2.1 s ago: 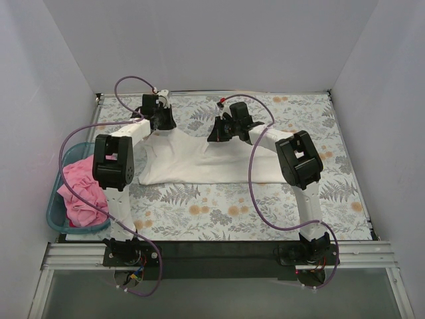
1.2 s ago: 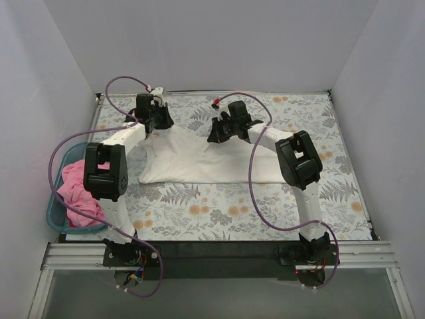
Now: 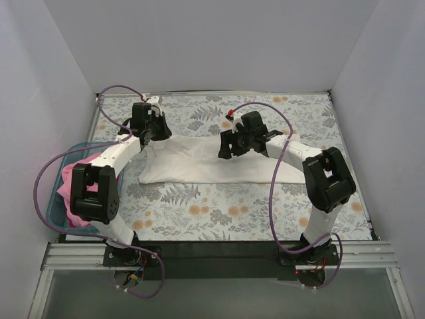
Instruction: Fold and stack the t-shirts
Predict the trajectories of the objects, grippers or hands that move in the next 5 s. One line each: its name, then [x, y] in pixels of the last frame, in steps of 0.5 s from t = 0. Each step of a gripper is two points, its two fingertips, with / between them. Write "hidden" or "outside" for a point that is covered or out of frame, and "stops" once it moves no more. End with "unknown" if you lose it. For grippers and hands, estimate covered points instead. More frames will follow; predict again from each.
robot's left gripper: [170, 134]/[172, 133] [167, 147]/[169, 146] [163, 151]/[165, 150] [161, 150]/[163, 150] [160, 150]/[163, 150] [159, 150]/[161, 149] [156, 149]/[158, 148] [148, 152]/[163, 147] [150, 157]/[160, 151] [143, 178]/[149, 171] [141, 174]/[149, 164]
robot's right gripper: [219, 156]/[229, 151] [222, 160]/[233, 156] [208, 150]/[218, 147] [197, 143]/[205, 139] [196, 142]/[199, 140] [198, 143]/[199, 142] [198, 154]/[198, 153] [200, 166]/[204, 161] [242, 151]/[249, 150] [280, 169]/[290, 174] [290, 171]/[301, 177]

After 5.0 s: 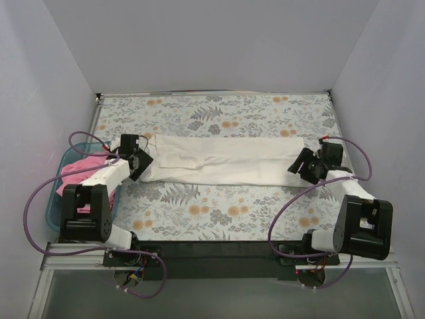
white t-shirt: [225, 160] [226, 161] [227, 159] [228, 159] [228, 159] [228, 159] [226, 160] [219, 167] [218, 169] [218, 169] [211, 167]
robot's left gripper: [140, 173]/[149, 163] [155, 132]/[161, 127] [161, 140]/[163, 138] [156, 135]/[162, 130] [161, 135]/[175, 126] [161, 164]/[174, 156] [157, 162]/[168, 154] [156, 131]/[170, 125] [159, 126]/[174, 119] [176, 147]/[189, 143] [176, 140]/[189, 136]
robot's right gripper: [289, 169]/[301, 175] [287, 134]/[296, 139] [292, 137]/[300, 143] [297, 138]/[306, 144] [271, 148]/[283, 149] [265, 173]/[277, 172] [259, 182]/[271, 180] [220, 215]/[230, 209] [225, 206]/[235, 199] [233, 212]/[242, 205] [217, 217]/[225, 211]

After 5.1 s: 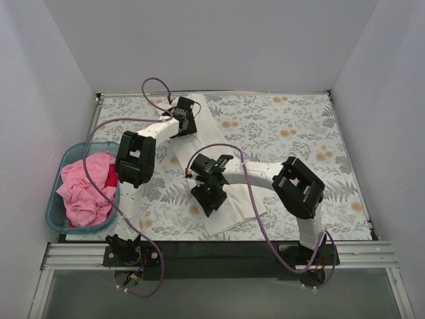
white t-shirt: [210, 166] [203, 160] [203, 160] [203, 160] [203, 160] [203, 160] [203, 160] [203, 161] [203, 173] [199, 162] [197, 153]
robot's left gripper: [176, 135]/[190, 132] [176, 124]/[197, 121] [158, 118]/[182, 111] [159, 188]/[180, 179] [174, 214]/[192, 207] [180, 218]/[195, 214] [182, 220]/[195, 218] [190, 221]/[193, 220] [189, 246]/[192, 246] [180, 199]/[183, 198] [172, 166]/[174, 165]
robot's right gripper: [207, 216]/[214, 210] [194, 206]/[202, 199] [221, 187]/[235, 180] [238, 199]/[255, 194] [238, 205]/[250, 202] [240, 209]/[248, 207] [240, 210]/[246, 209] [241, 211]/[242, 211] [247, 226]/[248, 226] [229, 182]/[230, 182] [224, 158]/[225, 158]

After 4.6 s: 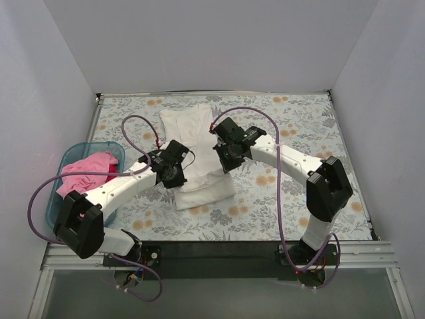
white t-shirt: [198, 158] [197, 152] [197, 152] [197, 151] [197, 151] [197, 151] [197, 151] [197, 152] [197, 153] [203, 159] [210, 166]
robot's left gripper: [178, 185]/[181, 184] [172, 162]/[175, 161] [172, 163]/[175, 162] [163, 165]/[178, 160] [186, 177]/[192, 176] [187, 187]/[191, 186] [188, 187]/[192, 186] [183, 177]/[189, 175] [175, 193]/[180, 191] [181, 208]/[186, 206] [186, 210]/[192, 208]
robot's right gripper: [225, 171]/[226, 171] [224, 156]/[225, 155] [223, 157]/[224, 156] [220, 156]/[226, 153] [211, 154]/[216, 151] [204, 168]/[207, 167] [197, 135]/[203, 133] [210, 145]/[218, 142] [219, 179]/[226, 177] [232, 202]/[239, 201] [230, 207]/[234, 206]

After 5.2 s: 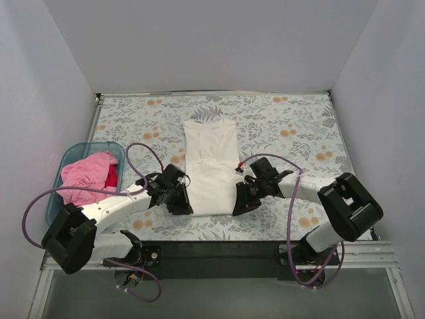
robot's left gripper: [189, 213]/[194, 212] [178, 212]/[190, 208] [180, 214]/[193, 211] [184, 214]/[195, 212] [184, 216]/[194, 214] [191, 216]/[194, 215] [190, 227]/[193, 226] [190, 230]/[193, 230] [183, 189]/[186, 188] [178, 166]/[181, 165] [174, 157]/[177, 156]
robot's right gripper: [233, 214]/[235, 213] [238, 207]/[247, 206] [245, 208]/[257, 206] [243, 211]/[253, 209] [244, 211]/[251, 209] [244, 211]/[246, 210] [248, 219]/[250, 219] [251, 210]/[252, 210] [240, 169]/[241, 169] [233, 144]/[234, 143] [225, 134]/[226, 134]

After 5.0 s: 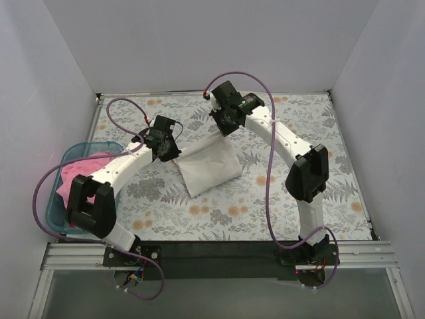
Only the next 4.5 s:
robot's left gripper: [174, 157]/[177, 155] [173, 158]/[176, 157] [162, 148]/[179, 141] [176, 154]/[182, 152] [174, 147]/[180, 144] [175, 148]/[182, 144] [177, 145]/[185, 141] [179, 145]/[189, 139] [185, 175]/[190, 171] [170, 170]/[185, 163]
robot's right gripper: [224, 133]/[225, 133] [223, 140]/[223, 139] [223, 140]/[232, 135] [224, 153]/[232, 150] [215, 146]/[222, 144] [202, 141]/[208, 141] [210, 138]/[215, 139] [214, 133]/[219, 134] [217, 153]/[222, 155] [222, 146]/[230, 147]

